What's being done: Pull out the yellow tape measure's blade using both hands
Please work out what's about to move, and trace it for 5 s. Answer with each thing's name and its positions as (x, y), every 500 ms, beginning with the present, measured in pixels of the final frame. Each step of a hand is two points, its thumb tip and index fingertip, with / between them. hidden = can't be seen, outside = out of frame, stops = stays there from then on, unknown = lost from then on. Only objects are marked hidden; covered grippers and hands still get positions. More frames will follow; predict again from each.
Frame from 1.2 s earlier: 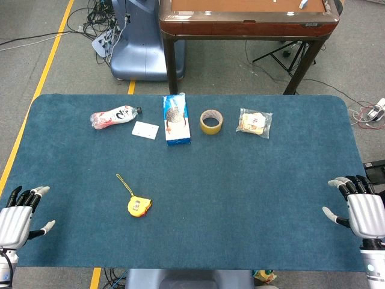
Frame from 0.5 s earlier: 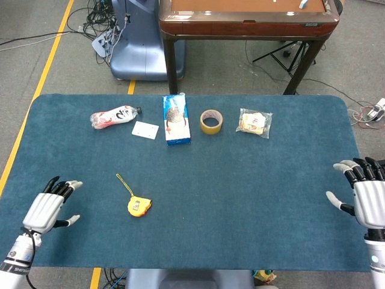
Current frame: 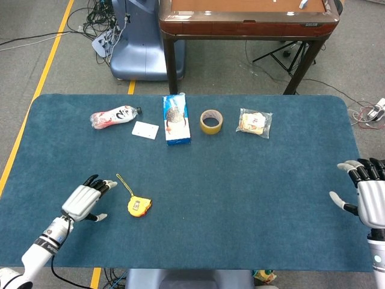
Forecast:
yellow tape measure: (139, 206) (139, 206) (139, 206) (139, 206) (139, 206) (139, 203) (142, 194) (155, 187) (167, 185) (172, 185) (173, 184)
left robot hand: (106, 215)/(117, 184) (119, 216)/(130, 188) (128, 217)/(139, 191) (132, 218)/(142, 194) (134, 218)/(142, 195) (136, 215)/(141, 193) (139, 206)/(144, 182) (151, 200)/(157, 175) (163, 198)/(169, 172) (168, 198)/(174, 172) (170, 197)/(175, 172)
right robot hand: (330, 193)/(337, 166) (334, 195)/(342, 168) (338, 197)/(347, 170) (342, 198)/(351, 171) (344, 199)/(353, 172) (337, 198)/(344, 171) (300, 196)/(302, 170) (244, 195)/(240, 170) (208, 194)/(202, 170) (193, 194)/(187, 170) (187, 195)/(182, 172)

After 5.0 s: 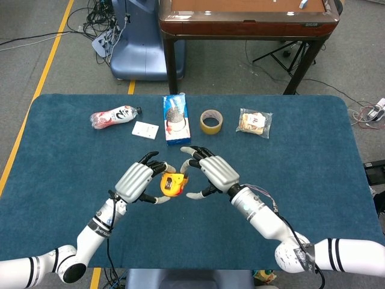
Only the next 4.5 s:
yellow tape measure: (173, 184) (171, 182) (168, 181) (168, 181) (167, 181) (163, 181) (147, 180) (128, 179) (126, 181) (132, 187)
left robot hand: (170, 197)/(175, 172) (167, 196)/(173, 170) (165, 194)/(170, 168) (165, 194)/(170, 168) (164, 194)/(169, 169) (160, 194)/(164, 169) (144, 193)/(148, 169) (125, 191)/(128, 168) (123, 194)/(126, 171) (128, 199)/(133, 176)
right robot hand: (187, 195)/(182, 172) (189, 194)/(184, 173) (191, 192)/(189, 175) (191, 187)/(194, 178) (192, 181)/(198, 178) (197, 176)/(203, 175) (210, 172)/(216, 171) (232, 166)/(238, 164) (244, 164)/(250, 164) (241, 169)/(248, 168)

